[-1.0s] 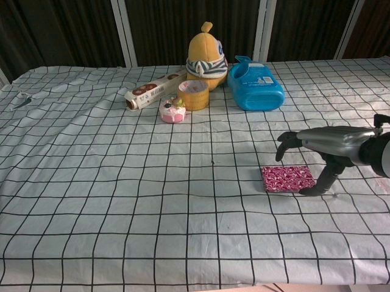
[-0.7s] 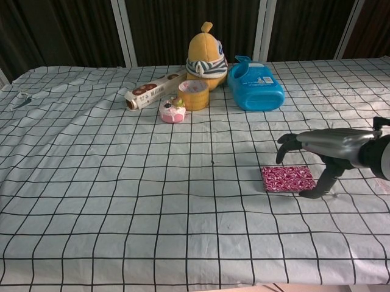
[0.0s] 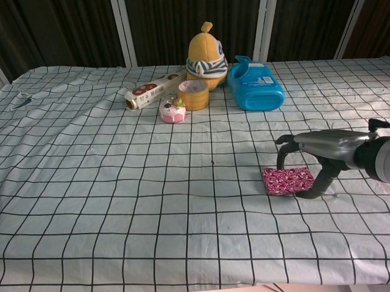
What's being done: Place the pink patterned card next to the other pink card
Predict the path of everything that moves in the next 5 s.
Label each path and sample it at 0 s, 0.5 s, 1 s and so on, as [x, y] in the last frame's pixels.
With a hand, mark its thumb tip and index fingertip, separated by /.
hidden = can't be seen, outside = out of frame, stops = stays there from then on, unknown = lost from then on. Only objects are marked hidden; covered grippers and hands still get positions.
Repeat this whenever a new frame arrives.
pink patterned card: [290, 181] [296, 163] [337, 151] [341, 155] [341, 158] [341, 158] hidden [341, 158] hidden [341, 158] [341, 158]
pink patterned card: hidden [291, 182] [291, 182] [291, 182] [291, 182] [291, 182] [292, 182] [293, 177] [255, 173] [227, 184] [223, 186]
right robot hand: [296, 194]/[280, 169] [302, 176]/[287, 152] [340, 164]/[329, 142] [342, 164]/[323, 134] [317, 183]/[294, 149] [298, 196]/[278, 166] [297, 196]/[282, 170] [300, 191]/[284, 164] [261, 187]/[247, 160] [233, 195]/[217, 163] [261, 185]/[235, 133]

